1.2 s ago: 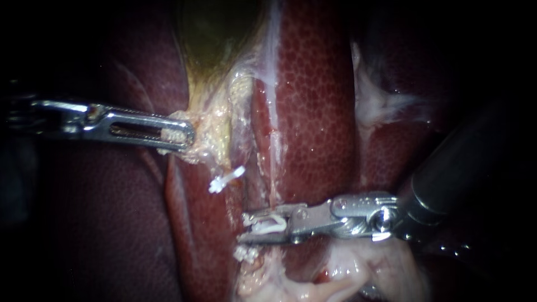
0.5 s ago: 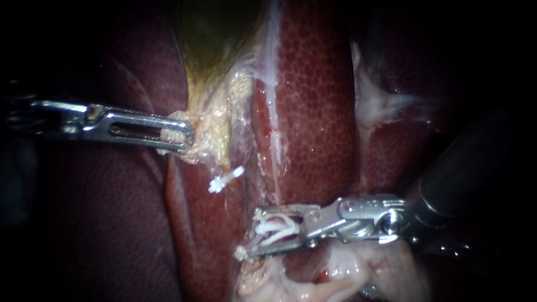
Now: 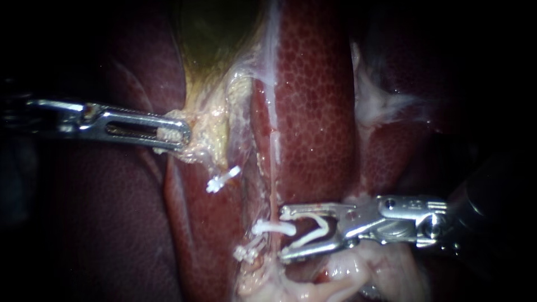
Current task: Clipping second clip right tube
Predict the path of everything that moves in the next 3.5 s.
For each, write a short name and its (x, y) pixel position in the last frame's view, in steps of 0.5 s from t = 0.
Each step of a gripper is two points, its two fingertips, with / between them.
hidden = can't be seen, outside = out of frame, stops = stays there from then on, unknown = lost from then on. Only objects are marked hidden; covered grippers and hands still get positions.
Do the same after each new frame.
white surgical clip: (306, 233) (300, 224) (295, 217) (290, 215) (284, 216) (277, 217) (272, 219) (267, 223)
right gripper: (282, 211)/(280, 258) (277, 204)/(275, 247) (273, 199)/(270, 240) (268, 197)/(264, 238) (263, 199)/(258, 237) (257, 201)/(252, 237) (251, 208)/(247, 235) (244, 219)/(243, 232)

